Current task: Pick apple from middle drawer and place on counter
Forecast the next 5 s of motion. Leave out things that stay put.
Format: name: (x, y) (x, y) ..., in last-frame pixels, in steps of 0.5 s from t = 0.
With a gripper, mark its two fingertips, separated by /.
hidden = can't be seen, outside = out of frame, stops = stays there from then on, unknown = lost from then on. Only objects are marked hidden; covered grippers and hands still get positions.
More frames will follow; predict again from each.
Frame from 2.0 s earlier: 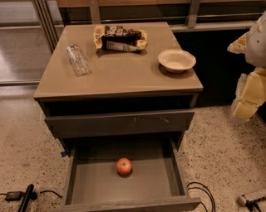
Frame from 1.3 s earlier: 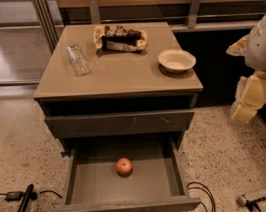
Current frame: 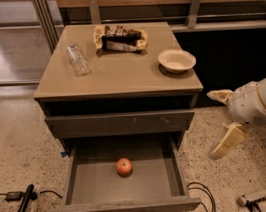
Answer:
robot gripper: (207, 94)/(212, 157) (202, 101)/(202, 159) (197, 101)/(193, 155) (189, 112)/(187, 164) (183, 123)/(183, 171) (176, 130)/(171, 178) (172, 132)/(161, 179) (171, 130)/(158, 177) (169, 128)/(155, 176) (160, 127)/(148, 175) (151, 129)/(140, 175)

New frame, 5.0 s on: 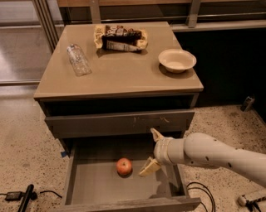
robot gripper: (151, 129)/(140, 175) (147, 135)/(137, 178) (144, 138)/(134, 180) (140, 140)/(131, 181) (134, 144)/(127, 183) (132, 146)/(125, 184) (129, 147)/(121, 184) (128, 149)/(120, 183) (124, 156)/(120, 176) stops

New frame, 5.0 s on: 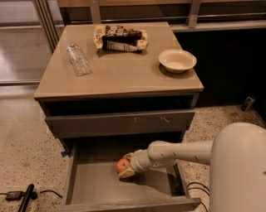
red apple: (124, 166) (125, 166) (129, 163) (132, 160) (134, 155) (136, 138) (139, 125) (138, 120) (136, 105) (132, 80) (133, 80)
robot gripper: (123, 157)/(119, 176) (124, 156)/(120, 176) (127, 153)/(124, 173) (131, 149)/(128, 171) (132, 144)/(130, 167) (132, 127)/(132, 150) (135, 113)/(136, 138) (134, 108)/(135, 133) (131, 94)/(133, 118) (127, 66)/(128, 93) (128, 67)/(128, 93)

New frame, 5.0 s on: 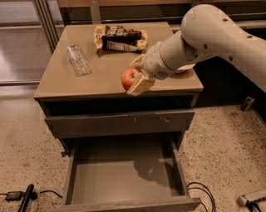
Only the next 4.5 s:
red apple: (133, 80) (125, 68) (120, 61) (117, 59) (117, 59) (119, 62) (121, 64) stops
robot gripper: (128, 67)/(128, 93) (122, 56)/(119, 80) (118, 50)/(113, 73) (115, 47)/(111, 71) (115, 48)/(111, 70) (118, 52)/(113, 72) (120, 53)/(114, 74) (120, 53)/(115, 74) (121, 53)/(115, 75) (125, 46)/(117, 83)

